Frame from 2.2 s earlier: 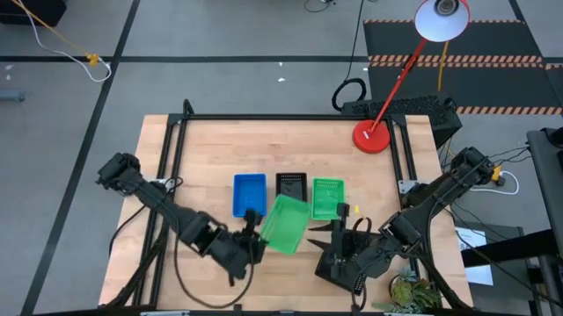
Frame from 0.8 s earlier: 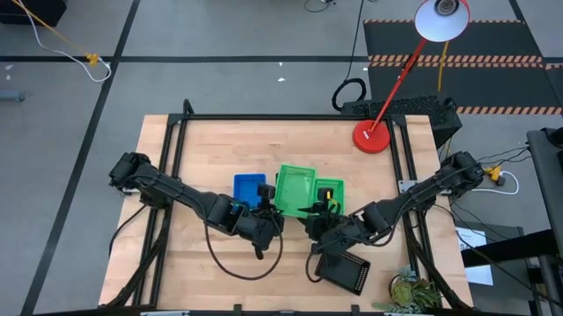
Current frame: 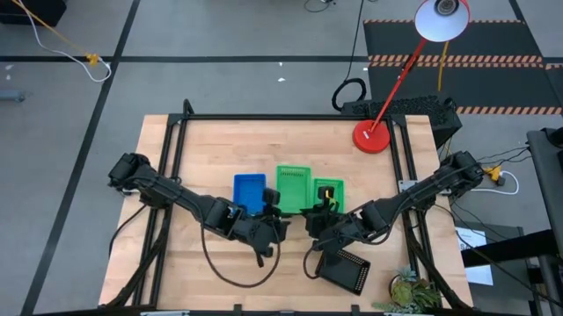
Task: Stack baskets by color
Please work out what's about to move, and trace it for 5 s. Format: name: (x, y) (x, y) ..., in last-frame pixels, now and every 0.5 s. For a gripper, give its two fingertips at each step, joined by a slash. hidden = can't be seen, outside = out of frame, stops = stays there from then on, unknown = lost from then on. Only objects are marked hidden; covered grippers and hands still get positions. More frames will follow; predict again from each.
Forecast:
green plastic basket: (294, 190) (307, 196) (321, 202) (327, 201) (329, 197) stops
robot's left gripper: (291, 214)/(291, 219) (285, 208)/(285, 221) (281, 203)/(282, 216) (283, 198)/(283, 211) (283, 199)/(284, 211) (284, 199)/(284, 212) (284, 199)/(284, 212) (284, 199)/(285, 212) (285, 200)/(285, 213) (303, 237)/(299, 249) (317, 254)/(310, 263)
robot's right gripper: (300, 210)/(300, 210) (308, 219)/(308, 219) (325, 225)/(325, 225) (333, 222)/(333, 222) (336, 217)/(336, 216) (335, 215)/(336, 214) (336, 214)/(336, 213) (337, 214)/(338, 210) (337, 216)/(339, 207) (339, 230)/(340, 219) (345, 239)/(345, 228)

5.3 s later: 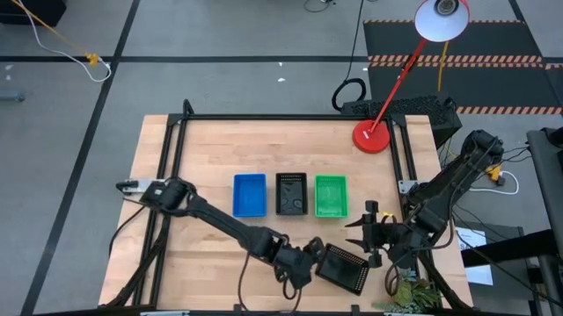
black plastic basket: (342, 269) (342, 269) (341, 267) (344, 262) (338, 260) (324, 236) (308, 206) (301, 187) (297, 179) (294, 184) (291, 189)
robot's left gripper: (319, 262)/(310, 267) (322, 262)/(313, 263) (323, 261)/(316, 261) (321, 265)/(321, 265) (318, 270)/(318, 270) (307, 248)/(306, 248) (293, 221)/(293, 221) (300, 199)/(300, 199) (296, 202)/(296, 203) (289, 206)/(289, 206) (290, 206)/(290, 207)
robot's right gripper: (346, 239)/(345, 227) (345, 237)/(345, 225) (345, 237)/(345, 225) (345, 237)/(345, 226) (343, 235)/(343, 223) (350, 233)/(351, 222) (353, 226)/(353, 225) stops

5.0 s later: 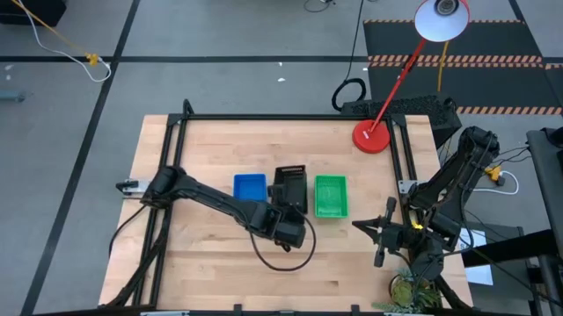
robot's left gripper: (290, 206)/(290, 207) (290, 206)/(290, 208) (291, 206)/(292, 213) (292, 207)/(294, 218) (287, 228)/(286, 234) (271, 198)/(271, 199) (252, 189)/(252, 189) (239, 194)/(239, 195) (234, 196)/(234, 196) stops
robot's right gripper: (353, 223)/(353, 223) (353, 223)/(353, 223) (353, 223)/(353, 223) (353, 225)/(353, 225) (349, 225)/(349, 225) (343, 196)/(343, 196) (349, 186)/(349, 186) (348, 189)/(348, 189) (349, 190)/(349, 190) (354, 190)/(354, 190) (354, 191)/(354, 191)

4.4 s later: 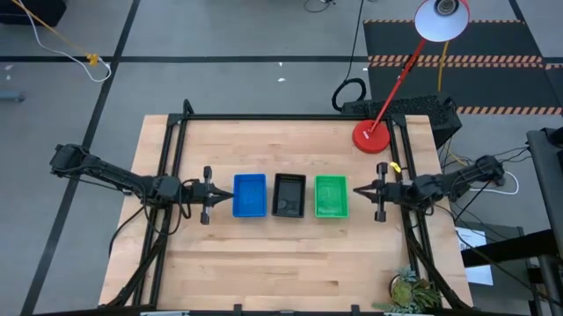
robot's left gripper: (234, 196)/(234, 196) (234, 195)/(234, 196) (234, 195)/(234, 196) (228, 192)/(228, 193) (220, 193)/(220, 193) (219, 190)/(219, 190) (218, 192)/(218, 192) (217, 184)/(217, 184) (218, 191)/(218, 191) stops

